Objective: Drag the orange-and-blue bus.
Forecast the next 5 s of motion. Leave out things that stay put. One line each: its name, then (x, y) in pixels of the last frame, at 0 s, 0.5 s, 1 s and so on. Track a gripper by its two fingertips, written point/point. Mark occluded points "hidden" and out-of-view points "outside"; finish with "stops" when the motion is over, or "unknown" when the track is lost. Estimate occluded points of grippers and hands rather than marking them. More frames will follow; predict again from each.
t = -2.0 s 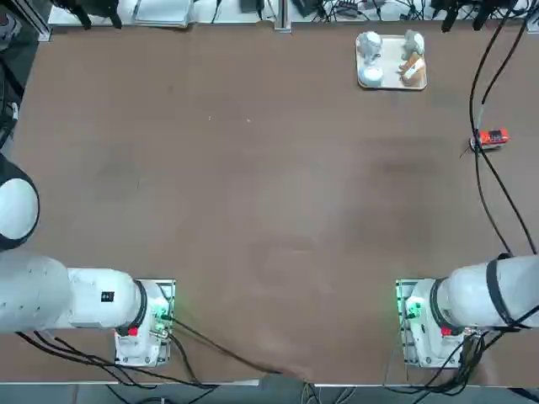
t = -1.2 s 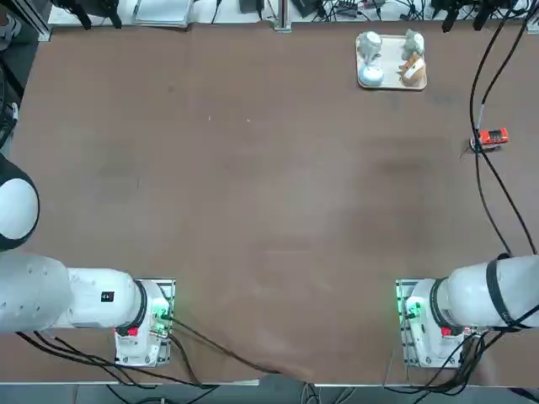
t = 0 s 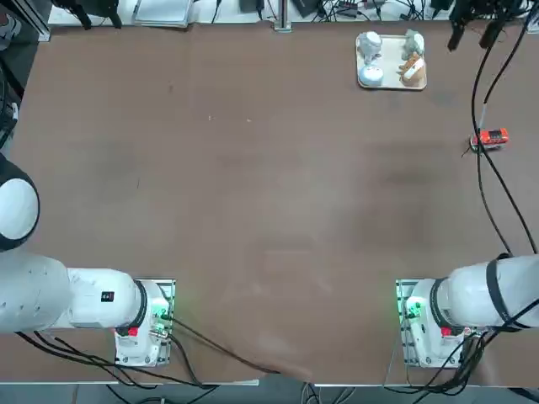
right gripper: (451, 50)/(483, 47) (474, 65)/(503, 68) (498, 81)/(523, 89) (514, 98)/(534, 114) (502, 118)/(517, 141) (491, 127)/(503, 150) (488, 125)/(498, 149) (483, 129)/(494, 151) (483, 130)/(489, 150) stops

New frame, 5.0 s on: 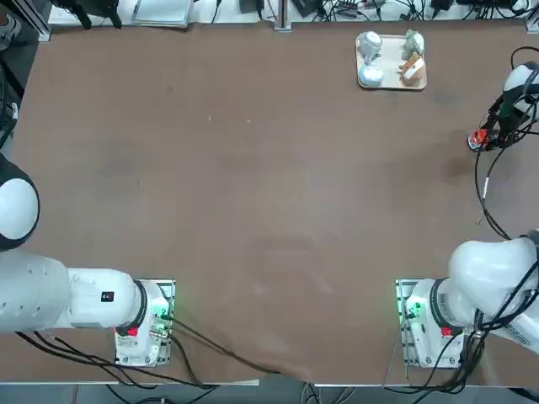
orange-and-blue toy bus: (486, 139) (469, 136) (447, 132) (432, 134) (414, 135) (401, 133) (380, 133) (366, 134) (356, 136) (348, 140) (340, 145)
right gripper: (482, 130)/(487, 149) (466, 125)/(471, 145) (444, 122)/(449, 142) (430, 123)/(434, 143) (413, 124)/(416, 144) (401, 123)/(403, 143) (380, 122)/(381, 143) (367, 124)/(367, 144) (357, 126)/(357, 146) (349, 130)/(349, 149) (342, 134)/(341, 153)

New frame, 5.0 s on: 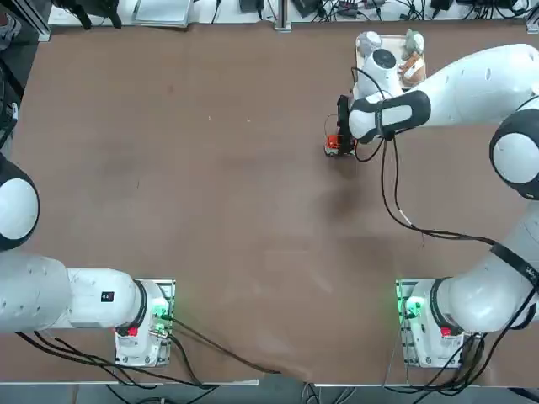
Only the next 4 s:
right gripper: (342, 134)/(341, 153) (340, 132)/(340, 151) (341, 120)/(341, 143) (352, 106)/(361, 130) (373, 91)/(391, 109) (407, 71)/(432, 84) (439, 55)/(470, 61) (453, 45)/(483, 43) (454, 36)/(483, 32)

